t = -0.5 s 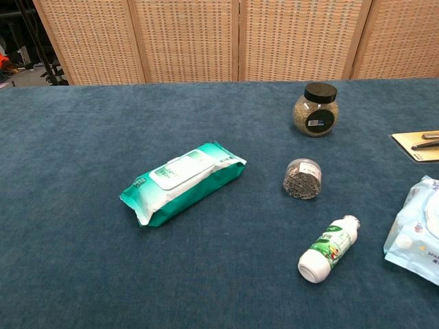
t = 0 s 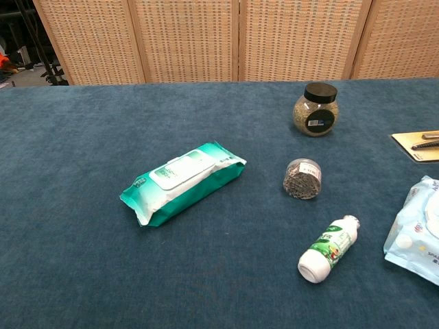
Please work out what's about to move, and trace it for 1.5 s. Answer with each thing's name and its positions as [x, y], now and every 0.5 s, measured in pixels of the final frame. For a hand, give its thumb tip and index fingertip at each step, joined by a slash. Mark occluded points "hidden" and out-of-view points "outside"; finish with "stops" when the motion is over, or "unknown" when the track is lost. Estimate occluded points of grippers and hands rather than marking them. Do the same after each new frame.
five-fingered robot hand: outside outside [377, 113]/[319, 111] [348, 157]/[303, 156]

